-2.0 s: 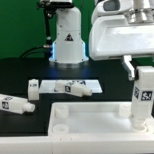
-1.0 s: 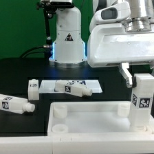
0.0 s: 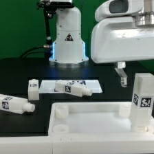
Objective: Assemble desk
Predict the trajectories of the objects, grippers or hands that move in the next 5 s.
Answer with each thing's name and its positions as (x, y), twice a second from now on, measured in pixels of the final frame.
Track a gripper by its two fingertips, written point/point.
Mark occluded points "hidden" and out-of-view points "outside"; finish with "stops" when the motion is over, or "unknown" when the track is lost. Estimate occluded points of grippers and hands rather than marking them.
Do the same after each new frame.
gripper: (131, 85)/outside (127, 87)/outside (136, 86)/(152, 86) (138, 85)/(150, 88) (141, 85)/(148, 90) (143, 85)/(151, 92) (133, 85)/outside (127, 90)/outside (134, 90)/(148, 92) (136, 89)/(145, 93) (144, 89)/(146, 93)

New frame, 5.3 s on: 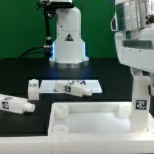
gripper: (141, 88)/outside (133, 89)/outside (133, 88)/outside (133, 87)/(144, 90) (134, 86)/(139, 89) (131, 82)/outside (133, 85)/outside (140, 85)/outside (141, 84)/(151, 87) (141, 84)/(153, 88) (130, 85)/outside

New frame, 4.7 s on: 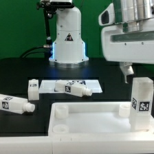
gripper: (135, 83)/outside (127, 86)/outside (130, 88)/(152, 87) (130, 87)/(144, 89) (131, 87)/(141, 89) (135, 86)/(140, 89) (134, 86)/outside (132, 87)/outside (138, 88)/(153, 88) (137, 86)/(148, 89) (138, 86)/(144, 90)

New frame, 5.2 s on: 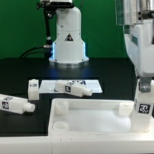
white table leg: (143, 107) (139, 107) stops
white table leg: (73, 88) (73, 88) (73, 88) (73, 88) (73, 88) (73, 88) (73, 88) (73, 88) (73, 88) (73, 88) (77, 88)
gripper: (142, 86)/(145, 90) (143, 85)/(143, 91) (152, 64)/outside (146, 66)/(152, 71) (128, 61)/(141, 64) (105, 69)/(109, 75) (102, 71)/(105, 78) (89, 78)/(87, 87) (87, 80)/(82, 90) (83, 84)/(77, 94) (82, 87)/(78, 95)

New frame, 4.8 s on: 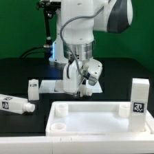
white table leg: (73, 88) (83, 88) (91, 89) (97, 91) (96, 91) (93, 90) stops
gripper: (83, 86)/(77, 96) (88, 87)/(88, 93) (96, 87)/(100, 91) (100, 88)/(107, 91) (92, 88)/(101, 90) (88, 87)/(97, 88) (81, 80)/(101, 82) (85, 78)/(106, 82) (81, 78)/(102, 81) (80, 80)/(102, 84) (86, 90)/(109, 90)

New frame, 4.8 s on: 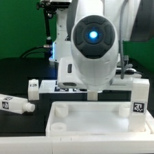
white table leg: (93, 90) (93, 90) (93, 90) (92, 90) (83, 81) (78, 80) (72, 78) (65, 82) (58, 84) (52, 92) (57, 97)
gripper: (85, 89)/(108, 90) (80, 90)/(103, 91) (80, 93)/(101, 95) (85, 93)/(94, 94) (74, 72)/(85, 73) (72, 71)/(84, 71) (63, 65)/(77, 63) (57, 60)/(71, 60) (48, 62)/(63, 62) (46, 70)/(61, 71) (51, 74)/(66, 75)

